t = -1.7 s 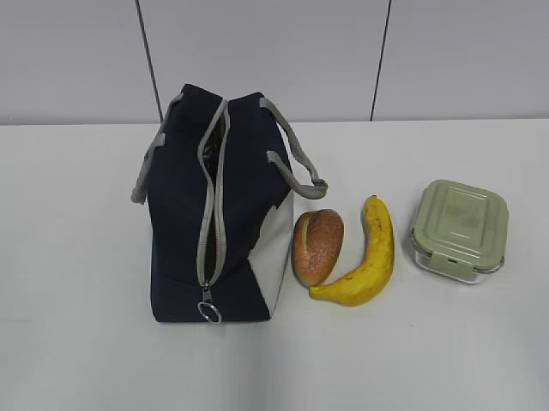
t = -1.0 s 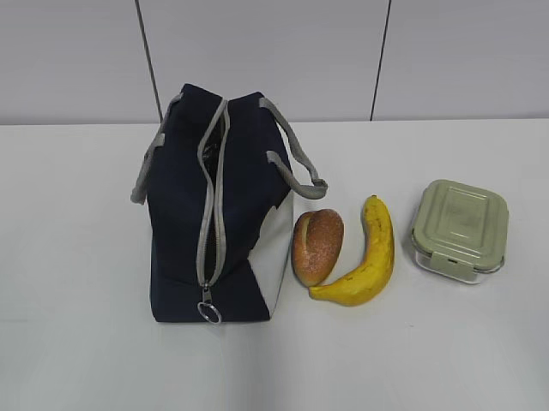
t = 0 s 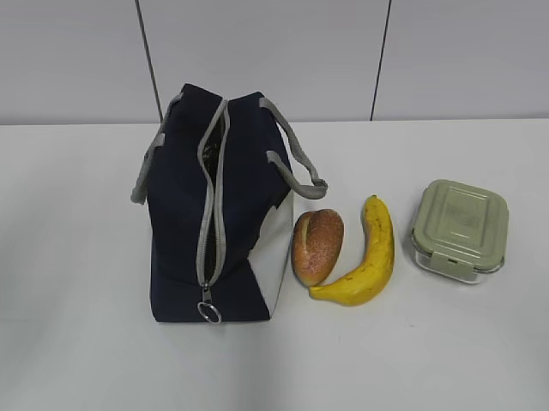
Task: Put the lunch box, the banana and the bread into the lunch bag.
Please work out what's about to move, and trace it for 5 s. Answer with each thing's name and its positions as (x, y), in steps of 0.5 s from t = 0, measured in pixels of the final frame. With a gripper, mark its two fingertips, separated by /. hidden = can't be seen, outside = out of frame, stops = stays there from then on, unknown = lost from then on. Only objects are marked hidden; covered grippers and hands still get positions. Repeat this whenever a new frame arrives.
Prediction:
robot's left gripper: outside (32, 115)/(55, 108) (136, 109)/(163, 103) (186, 145)/(210, 139) (190, 147)/(190, 147) (192, 148)/(192, 148) (191, 153)/(191, 153) stops
robot's right gripper: outside outside outside outside outside outside outside (547, 298)/outside (506, 178)/(547, 198) (505, 200)/(537, 228) (497, 215)/(526, 243)

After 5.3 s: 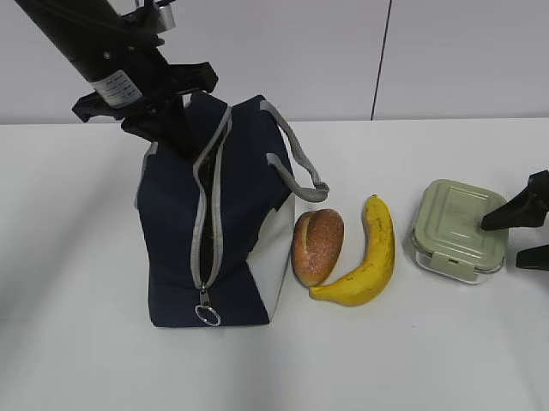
navy lunch bag: (219, 212) (219, 212) (219, 212) (223, 210) (233, 206) (236, 205) (238, 206) (240, 206) (236, 206) (237, 202) (235, 202)
green-lidded lunch box: (460, 230) (456, 229) (446, 224) (428, 188) (400, 116) (321, 69) (300, 112) (307, 141) (276, 172) (249, 172) (237, 180)
brown bread roll: (317, 247) (317, 247) (317, 247) (320, 247) (326, 248) stops
robot's left gripper: (191, 154)/(191, 154) (191, 154)/(191, 154) (191, 154)/(191, 154) (191, 154)/(191, 154) (219, 142)/(219, 142) (220, 141)/(220, 141) (220, 141)/(220, 141) (223, 139)/(223, 139) stops
robot's right gripper: (486, 230)/(517, 260) (467, 228)/(492, 259) (462, 227)/(475, 250) (458, 190)/(465, 214) (427, 125)/(433, 149) (338, 61)/(345, 91) (325, 114)/(339, 136) (328, 137)/(345, 157) (288, 180)/(307, 198) (257, 161)/(274, 180) (241, 185)/(258, 204)

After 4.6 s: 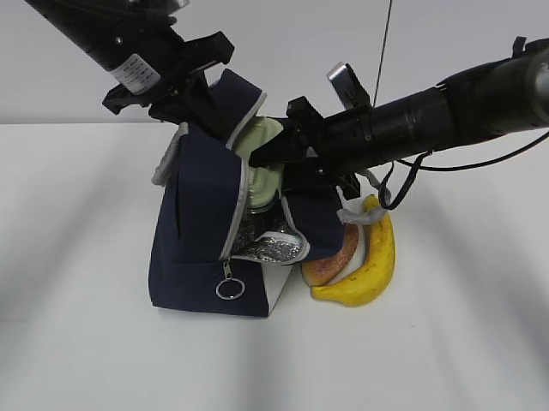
green-lidded lunch box: (242, 169) (235, 184) (231, 199) (231, 212) (233, 216) stops
yellow banana: (366, 259) (366, 259) (367, 260) (367, 261) (367, 261) (367, 261) (367, 261) (367, 261) (367, 261) (367, 261) (358, 216)
robot's left gripper: (224, 134)/(224, 134) (224, 136)/(224, 136) (224, 136)/(224, 136) (223, 138)/(223, 138) (222, 139)/(222, 139) (221, 141)/(221, 141) (219, 142)/(219, 142) stops
robot's right gripper: (253, 161)/(270, 180) (240, 188)/(256, 207) (240, 195)/(258, 214) (237, 195)/(256, 216) (239, 144)/(259, 168) (316, 147)/(347, 156) (407, 214)/(448, 218) (396, 237)/(435, 243) (368, 237)/(413, 246) (358, 248)/(400, 255) (368, 250)/(392, 253)

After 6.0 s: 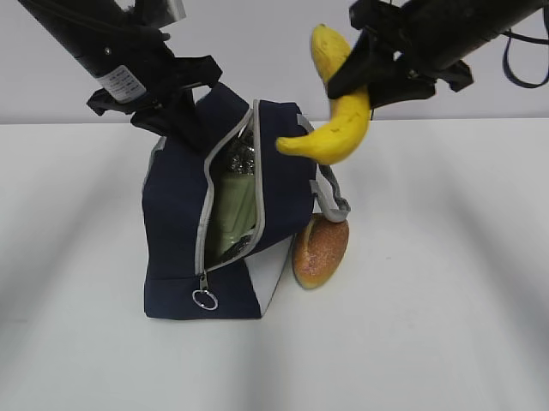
yellow banana: (336, 104) (271, 137) (268, 181) (266, 189) (251, 191) (242, 208) stops
robot's left gripper: (204, 148)/(204, 148) (203, 148)/(203, 148) (204, 149)/(204, 149) (208, 147)/(208, 147) (216, 145)/(216, 145) stops
robot's right gripper: (334, 94)/(356, 104) (260, 122)/(278, 137) (269, 175)/(287, 183) (270, 163)/(288, 171) (248, 171)/(266, 177) (231, 165)/(264, 180) (255, 141)/(290, 157) (333, 215)/(373, 227) (333, 264)/(373, 281) (311, 239)/(355, 262) (302, 236)/(338, 255)

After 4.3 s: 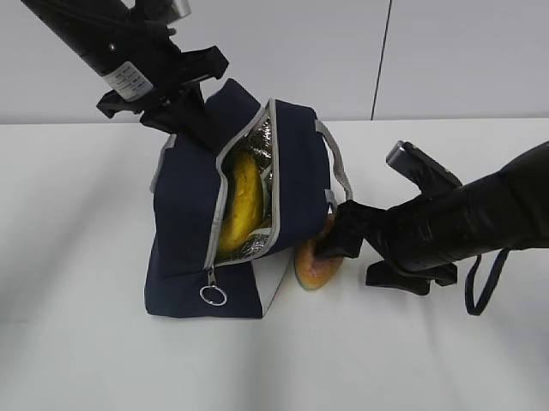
yellow banana: (241, 207) (239, 207) (239, 207) (239, 207) (240, 207) (241, 207) (242, 207) (242, 211) (244, 211) (251, 212) (256, 212)
brown bread roll: (322, 251) (321, 250) (341, 244) (385, 230) (429, 217) (375, 161) (300, 113) (269, 169) (255, 165) (246, 171) (243, 179)
robot's right gripper: (317, 256)/(361, 278) (302, 233)/(342, 254) (309, 241)/(335, 253) (372, 215)/(398, 223) (435, 215)/(464, 222) (361, 98)/(376, 123) (298, 97)/(315, 119) (267, 154)/(286, 173) (232, 139)/(261, 165) (259, 124)/(288, 149) (282, 122)/(315, 136)

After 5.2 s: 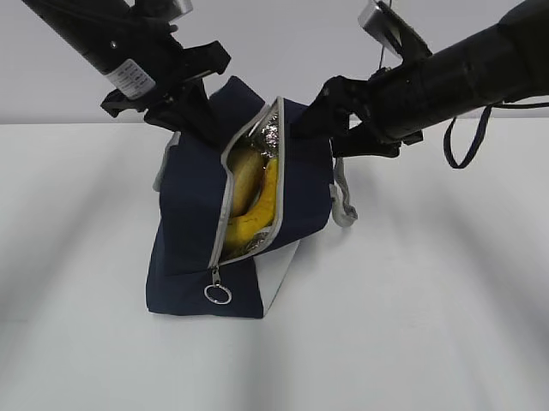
navy lunch bag: (234, 199) (235, 198) (235, 197) (281, 185) (317, 168) (305, 176) (294, 187) stops
yellow banana: (256, 212) (256, 212) (256, 212) (297, 210) (329, 200) hidden hidden hidden hidden hidden hidden
brown bread roll: (243, 181) (245, 181) (248, 181) (289, 180) (318, 168) (309, 169) (298, 172) stops
robot's left gripper: (220, 143)/(220, 143) (220, 143)/(220, 143) (222, 142)/(222, 142) (272, 125)/(272, 125) (297, 103)/(297, 103) (293, 122)/(293, 122) (259, 139)/(289, 126) (232, 96)/(265, 87) (208, 118)/(240, 114) (194, 138)/(223, 139) (194, 138)/(222, 140)
robot's right gripper: (293, 138)/(327, 149) (299, 161)/(331, 172) (302, 176)/(305, 178) (333, 129)/(333, 129) (360, 105)/(361, 105) (350, 128)/(351, 128) (318, 127)/(345, 134) (344, 112)/(372, 116) (355, 182)/(379, 175) (353, 306)/(365, 273) (350, 292)/(363, 260)

